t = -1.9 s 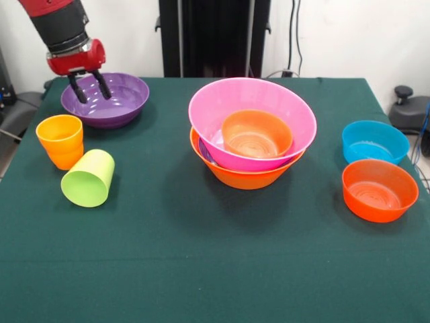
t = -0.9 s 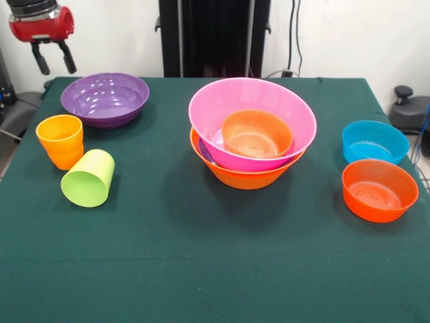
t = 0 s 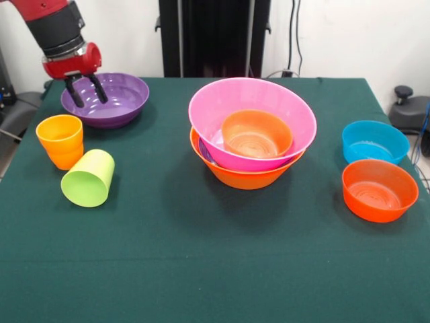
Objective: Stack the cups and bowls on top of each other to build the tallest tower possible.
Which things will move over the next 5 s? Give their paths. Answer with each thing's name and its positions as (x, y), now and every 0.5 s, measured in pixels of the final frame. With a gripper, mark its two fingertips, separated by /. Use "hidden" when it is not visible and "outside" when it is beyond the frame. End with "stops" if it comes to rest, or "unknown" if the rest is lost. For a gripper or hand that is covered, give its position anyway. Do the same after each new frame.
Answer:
purple bowl: (105, 100) (105, 100) (103, 99) (100, 97) (97, 98) (97, 100) (97, 100) (94, 97) (92, 98) (89, 101) (89, 101)
gripper: (104, 102)/(87, 105) (94, 98)/(76, 100) (87, 97)/(69, 100) (82, 104)/(65, 106) (73, 92)/(56, 95) (61, 84)/(42, 86) (71, 91)/(53, 94) (88, 109)/(71, 113) (90, 109)/(73, 114) (73, 98)/(54, 101) (79, 95)/(56, 98)

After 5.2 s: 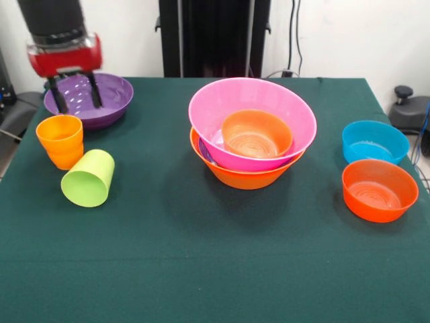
green cup: (88, 178) (87, 178) (81, 178) (76, 178) (79, 178) (83, 178) stops
gripper: (97, 108)/(73, 111) (123, 155)/(97, 159) (91, 168)/(65, 171) (77, 162)/(51, 164) (56, 124)/(27, 125) (36, 90)/(5, 88) (51, 96)/(22, 96) (74, 107)/(47, 108) (74, 111)/(50, 112) (67, 110)/(45, 112) (61, 106)/(38, 107)

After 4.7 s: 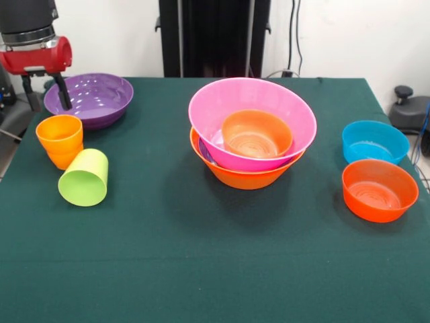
gripper: (67, 109)/(45, 110) (48, 99)/(25, 99) (29, 111)/(2, 111) (53, 134)/(26, 135) (60, 135)/(33, 136) (61, 139)/(36, 140) (54, 149)/(54, 149) (51, 148)/(51, 148) (61, 145)/(36, 145) (53, 139)/(28, 139) (52, 116)/(29, 116)

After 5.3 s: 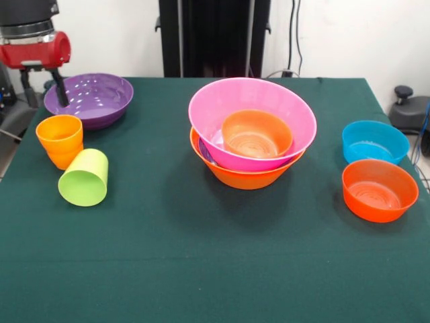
orange cup: (61, 141) (61, 141) (65, 135) (67, 135) (68, 127) (73, 129) (88, 117) (85, 92) (96, 80) (121, 76) (145, 75)
purple bowl: (89, 101) (89, 101) (89, 101) (89, 101) (92, 96) (94, 92) stops
gripper: (65, 106)/(43, 106) (91, 112)/(70, 113) (104, 119)/(84, 121) (104, 118)/(84, 121) (94, 120)/(94, 120) (93, 117)/(93, 117) (89, 97)/(89, 97) (90, 64)/(90, 64) (100, 52)/(100, 52) (133, 46)/(133, 46) (155, 47)/(155, 47)

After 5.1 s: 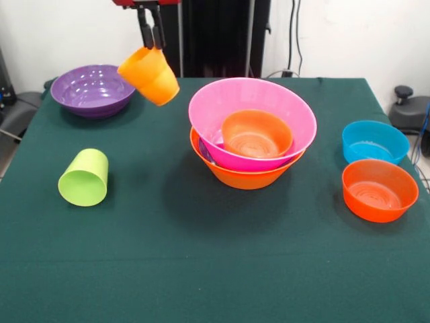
orange cup: (149, 75) (173, 72) (203, 60) (205, 59) (205, 63) (216, 77) (224, 92) stops
gripper: (157, 48)/(157, 48) (184, 46)/(184, 46) (222, 36)/(222, 36) (224, 35)/(224, 35) (225, 46)/(225, 46) (243, 68)/(243, 68) (251, 68)/(251, 68) (252, 70)/(227, 64) (243, 70)/(218, 63) (222, 96)/(198, 89) (216, 107)/(193, 100)

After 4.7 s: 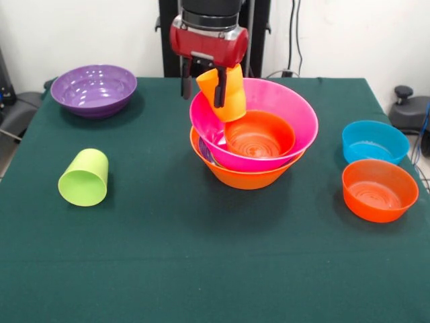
gripper: (214, 107)/(191, 100) (218, 106)/(195, 99) (219, 105)/(196, 99) (222, 104)/(199, 97) (240, 96)/(216, 90) (235, 94)/(211, 87) (234, 82)/(210, 75) (255, 50)/(229, 43) (234, 55)/(210, 48) (204, 68)/(183, 60) (221, 69)/(199, 62)

